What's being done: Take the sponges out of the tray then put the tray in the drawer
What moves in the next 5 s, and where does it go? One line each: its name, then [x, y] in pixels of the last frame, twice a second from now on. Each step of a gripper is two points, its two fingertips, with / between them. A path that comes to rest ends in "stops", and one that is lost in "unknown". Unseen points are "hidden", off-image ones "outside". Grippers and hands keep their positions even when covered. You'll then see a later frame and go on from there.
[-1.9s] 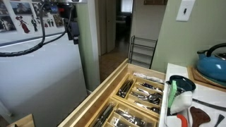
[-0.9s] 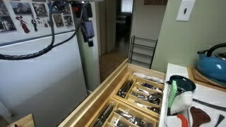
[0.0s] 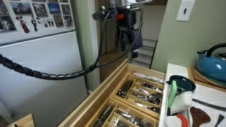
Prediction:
gripper: [135, 58]/[124, 52] [154, 75]/[135, 71] [178, 84]/[153, 80] [177, 82]/[152, 78] [187, 87]/[160, 80] [194, 97]/[167, 87] [194, 100]/[168, 89] [192, 99]/[168, 88] [190, 98]/[169, 89] [187, 96]/[171, 89] [184, 95]/[175, 91]

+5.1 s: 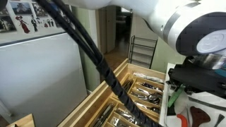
green sponge: [176, 96] [179, 89] [183, 85] [194, 96] [204, 108] [209, 122] hidden hidden hidden hidden [188, 126]
white sponge: [181, 102] [185, 95] [190, 90] [201, 100] [212, 110] [218, 123] hidden hidden hidden hidden hidden
gripper: [183, 94]/[177, 91] [184, 90]/[179, 88] [189, 78]/[183, 76] [202, 75]/[195, 73] [219, 96]/[209, 94] [217, 123]/[206, 120] outside outside outside/[194, 125] [223, 116]/[189, 107] [209, 105]/[183, 97]

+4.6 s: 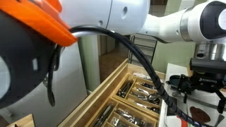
clear plastic tray: [177, 110] [177, 110] [177, 110] [176, 109] [168, 105] [155, 99] [148, 97] [143, 96] [140, 99] [138, 102] [136, 108]
gripper: [220, 112]/[187, 103] [207, 104]/[184, 97] [194, 104]/[181, 99] [185, 103]/[179, 100] [173, 94]/[171, 93] [151, 84]/[150, 84] [139, 84]/[138, 84] [137, 85]/[136, 85] [130, 89]/[129, 90] [128, 95]/[127, 95] [126, 100]/[126, 101]

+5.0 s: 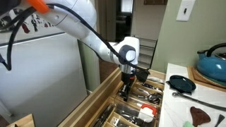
clear plastic tray: [136, 108] [137, 111] [135, 113] stops
gripper: [126, 100]/[126, 101] [127, 102]/[127, 103] [125, 104]/[125, 104] [125, 104]/[125, 104] [125, 104]/[124, 105] [125, 105]/[125, 105] [126, 104]/[125, 105] [126, 101]/[123, 106] [127, 90]/[120, 99] [114, 82]/[105, 88] [109, 73]/[101, 79]

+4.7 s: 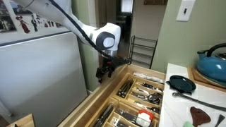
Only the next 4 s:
clear plastic tray: [133, 114] [133, 114] [134, 114] [139, 116] [150, 121] hidden hidden hidden hidden
wooden cutlery drawer: [124, 102] [124, 102] [124, 102] [129, 103] [140, 107] [156, 113] [169, 118] [177, 121] [184, 123]
gripper: [109, 77]/[101, 82] [107, 73]/[100, 78] [106, 77]/[100, 82] [110, 79]/[103, 85] [120, 84]/[112, 90] [125, 87]/[118, 93] [126, 88]/[116, 93] [130, 82]/[116, 84] [138, 76]/[121, 77]

